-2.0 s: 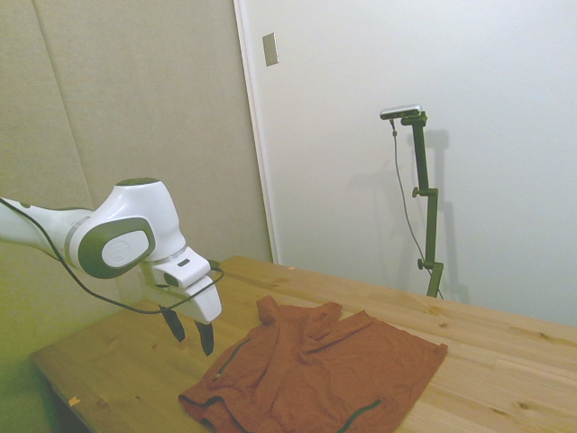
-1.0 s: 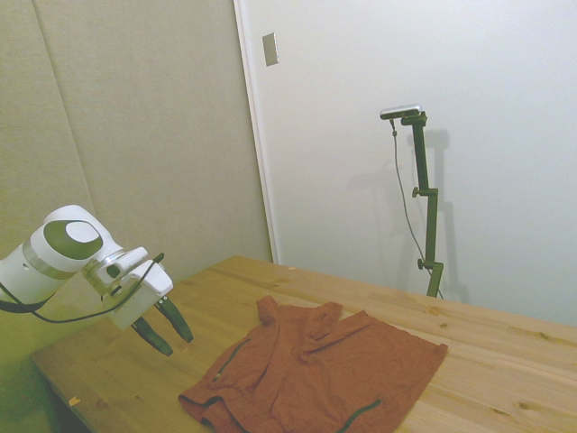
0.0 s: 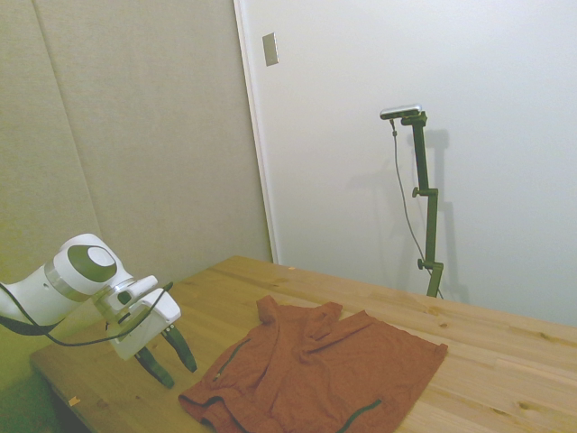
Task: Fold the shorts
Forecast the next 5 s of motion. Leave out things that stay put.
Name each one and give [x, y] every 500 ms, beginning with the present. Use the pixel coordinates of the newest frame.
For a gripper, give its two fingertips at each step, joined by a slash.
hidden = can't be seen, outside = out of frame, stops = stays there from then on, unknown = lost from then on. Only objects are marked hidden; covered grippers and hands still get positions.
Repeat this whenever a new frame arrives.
rust-orange shorts: [314, 376] [314, 376] [314, 376] [314, 376] [314, 376] [314, 376] [315, 376] [316, 373] [315, 365] [309, 358] [307, 358]
gripper: [193, 368]/[172, 382] [205, 368]/[184, 382] [207, 368]/[186, 384] [210, 371]/[189, 388] [211, 373]/[191, 391] [209, 380]/[190, 397] [202, 391]/[196, 397] [205, 376]/[205, 376] [213, 334]/[213, 334] [209, 312]/[209, 312] [218, 325]/[218, 325]

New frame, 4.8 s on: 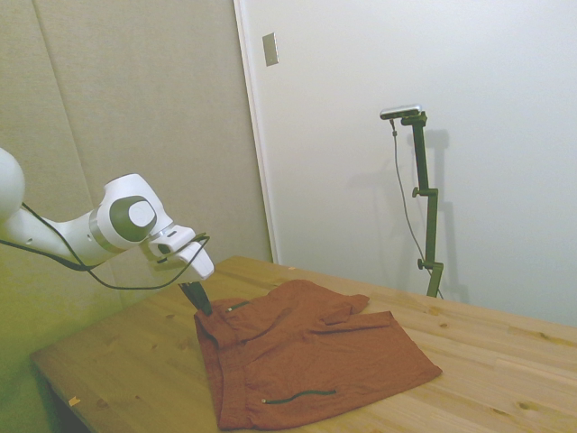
gripper: [210, 314]/[210, 314] [220, 317]/[220, 317] [228, 358]/[228, 358] [229, 386]/[228, 384] [245, 421]/[234, 405] [250, 397]/[231, 378] [235, 323]/[214, 325] [245, 304]/[226, 319] [249, 311]/[229, 323] [251, 313]/[232, 324] [267, 316]/[248, 327]

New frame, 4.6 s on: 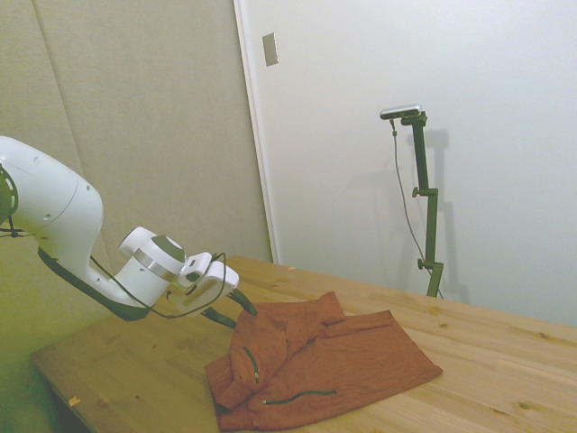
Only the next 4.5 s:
rust-orange shorts: [313, 364] [313, 364] [313, 364] [313, 364] [313, 364] [314, 360] [317, 371] [329, 376] [341, 382] [353, 387]
gripper: [255, 313]/[236, 325] [269, 317]/[250, 328] [273, 319]/[257, 328] [272, 322]/[265, 325] [271, 320]/[271, 320] [295, 297]/[295, 297] [347, 323]/[347, 323] [388, 352]/[388, 352] [424, 365]/[417, 361] [434, 353]/[407, 337]

